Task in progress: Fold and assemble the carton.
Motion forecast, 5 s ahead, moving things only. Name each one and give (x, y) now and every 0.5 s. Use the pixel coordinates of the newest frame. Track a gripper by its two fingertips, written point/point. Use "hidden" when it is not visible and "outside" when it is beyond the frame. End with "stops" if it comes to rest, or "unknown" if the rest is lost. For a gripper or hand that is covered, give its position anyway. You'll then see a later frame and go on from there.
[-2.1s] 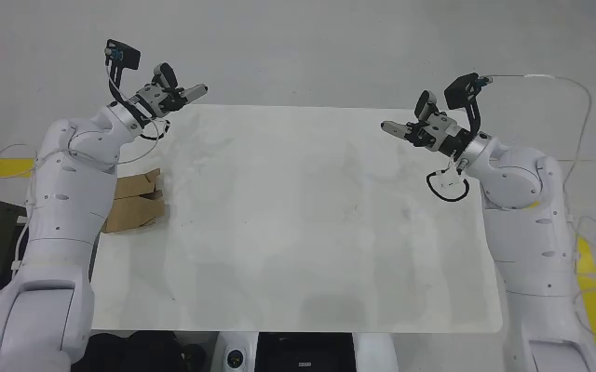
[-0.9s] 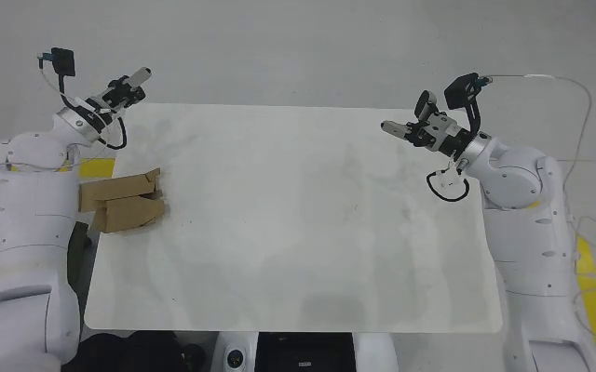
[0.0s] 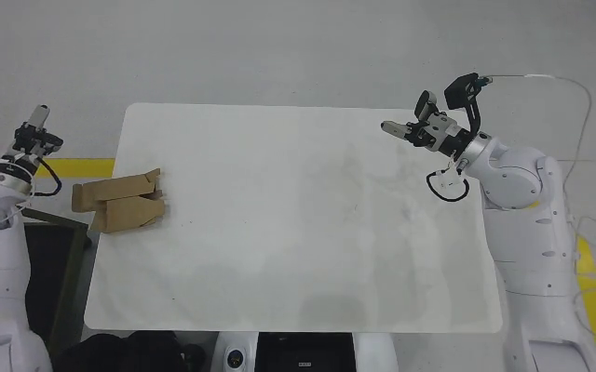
brown cardboard carton: (123, 199) (123, 199) (123, 199) (124, 199) (125, 184) (142, 153) (196, 139) (252, 159) (284, 181) (290, 187) (290, 197)
robot's left gripper: (51, 135)/(43, 106) (46, 180)/(43, 149) (69, 211)/(69, 180) (85, 210)/(81, 185) (84, 182)/(84, 181) (83, 124)/(82, 124) (164, 102)/(164, 102) (246, 122)/(246, 122) (284, 143)/(284, 143) (285, 143)/(285, 143) (287, 157)/(287, 158)
robot's right gripper: (382, 127)/(414, 98) (382, 127)/(414, 98) (382, 127)/(414, 98) (382, 127)/(414, 98) (382, 127)/(414, 98) (382, 127)/(414, 98) (382, 127)/(414, 98) (382, 127)/(414, 98) (382, 127)/(414, 98) (382, 127)/(414, 98) (361, 152)/(380, 126)

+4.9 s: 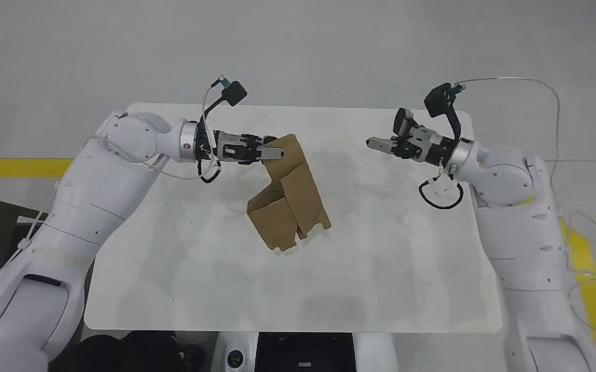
brown cardboard carton: (288, 195) (299, 202) (306, 199) (308, 200) (310, 196) (321, 175) (332, 152) (332, 151) (330, 165) (324, 196) (321, 198)
robot's left gripper: (285, 154)/(285, 154) (301, 160)/(301, 160) (307, 155)/(307, 155) (308, 155)/(308, 155) (305, 141)/(309, 151) (288, 146)/(291, 165) (301, 172)/(302, 194) (308, 182)/(309, 185) (303, 190)/(303, 190) (290, 221)/(290, 221) (283, 232)/(284, 232)
robot's right gripper: (368, 144)/(391, 117) (337, 180)/(341, 159) (320, 200)/(319, 179) (310, 195)/(309, 188) (311, 190)/(311, 189) (332, 161)/(332, 161) (341, 141)/(341, 141) (340, 141)/(340, 141) (350, 146)/(344, 145) (360, 171)/(353, 173) (349, 191)/(345, 193)

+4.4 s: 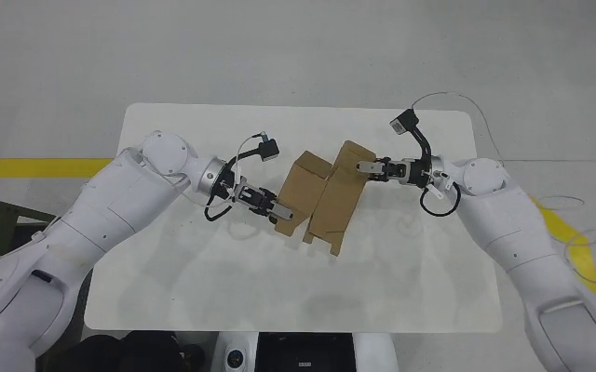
brown cardboard carton: (325, 195) (322, 198) (319, 200) (316, 203) (313, 215) (313, 219) (312, 218) (317, 182) (327, 170) (336, 166) (340, 167)
robot's left gripper: (293, 217)/(293, 217) (284, 232)/(284, 232) (283, 232)/(284, 232) (282, 224)/(282, 224) (281, 234)/(281, 234) (281, 237)/(281, 237) (279, 233)/(279, 234) (279, 184)/(289, 182) (284, 176)/(296, 167) (287, 172)/(295, 157) (291, 168)/(294, 152)
robot's right gripper: (360, 166)/(352, 168) (350, 190)/(346, 193) (349, 191)/(344, 193) (350, 190)/(345, 192) (351, 185)/(349, 186) (341, 197)/(340, 199) (337, 197)/(337, 197) (341, 172)/(341, 172) (354, 155)/(354, 155) (360, 156)/(360, 156) (365, 158)/(365, 158)

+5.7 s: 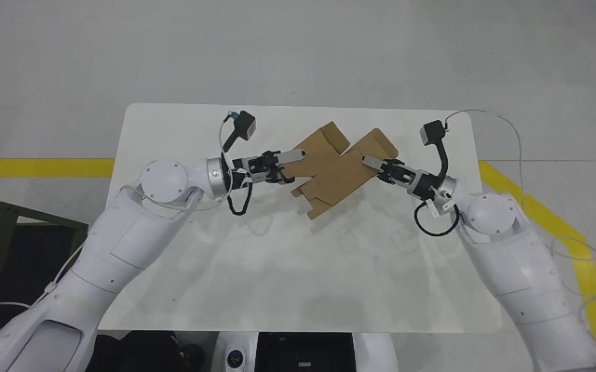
brown cardboard carton: (338, 167) (337, 167) (337, 168) (337, 169) (335, 169) (326, 167) (312, 171) (302, 189) (310, 197) stops
robot's left gripper: (294, 171)/(303, 153) (294, 172)/(304, 157) (292, 175)/(301, 165) (293, 174)/(299, 167) (297, 173)/(301, 169) (300, 171)/(301, 171) (288, 170)/(288, 170) (285, 193)/(285, 193) (300, 198)/(301, 198) stops
robot's right gripper: (362, 158)/(362, 158) (360, 158)/(360, 158) (360, 159)/(360, 159) (360, 159)/(360, 159) (358, 159)/(358, 159) (358, 159)/(358, 159) (372, 172)/(374, 175) (350, 198)/(341, 187) (336, 192)/(330, 184) (332, 194)/(328, 188) (327, 192)/(325, 189)

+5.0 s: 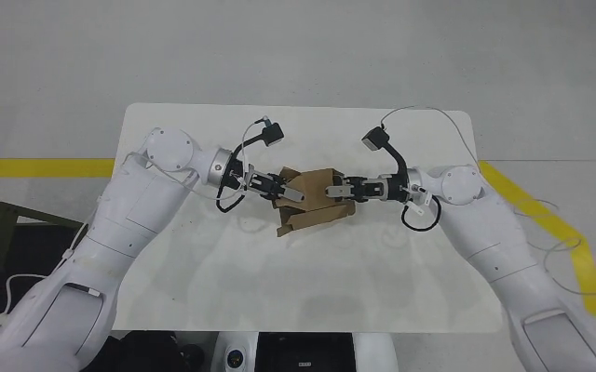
brown cardboard carton: (313, 199) (317, 199) (319, 198) (324, 197) (329, 195) (328, 193) (326, 192) (330, 191) (332, 187) (333, 180) (333, 173)
robot's left gripper: (304, 199)/(305, 199) (302, 200)/(302, 200) (303, 202)/(303, 202) (299, 202)/(305, 204) (297, 200)/(304, 198) (304, 197)/(305, 194) (311, 194)/(316, 191) (301, 183)/(305, 177) (300, 179)/(304, 171) (298, 181)/(302, 174) (306, 197)/(311, 192)
robot's right gripper: (327, 192)/(325, 189) (324, 190)/(322, 189) (316, 194)/(314, 193) (314, 194)/(314, 194) (318, 188)/(318, 188) (315, 187)/(315, 187) (312, 186)/(312, 186) (322, 182)/(322, 182) (313, 192)/(313, 192) (317, 182)/(317, 182) (322, 167)/(322, 167)

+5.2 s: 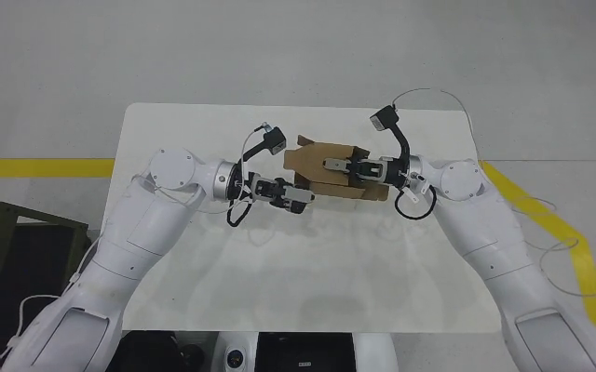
brown cardboard carton: (333, 170) (337, 169) (341, 167) (352, 174) (346, 177) (341, 179) (336, 179) (333, 174) (336, 166) (338, 157) (335, 164)
robot's left gripper: (307, 202)/(313, 198) (312, 202)/(318, 198) (301, 191)/(307, 186) (272, 183)/(288, 178) (273, 186)/(297, 184) (278, 187)/(303, 184) (284, 184)/(308, 180) (285, 180)/(308, 175) (284, 177)/(307, 170) (284, 195)/(308, 193) (282, 184)/(306, 180)
robot's right gripper: (323, 163)/(323, 163) (317, 165)/(317, 165) (331, 161)/(331, 161) (343, 168)/(343, 168) (337, 174)/(337, 174) (332, 174)/(332, 174) (326, 176)/(326, 176) (321, 176)/(321, 176) (324, 168)/(324, 168) (332, 155)/(331, 155) (323, 166)/(322, 166)

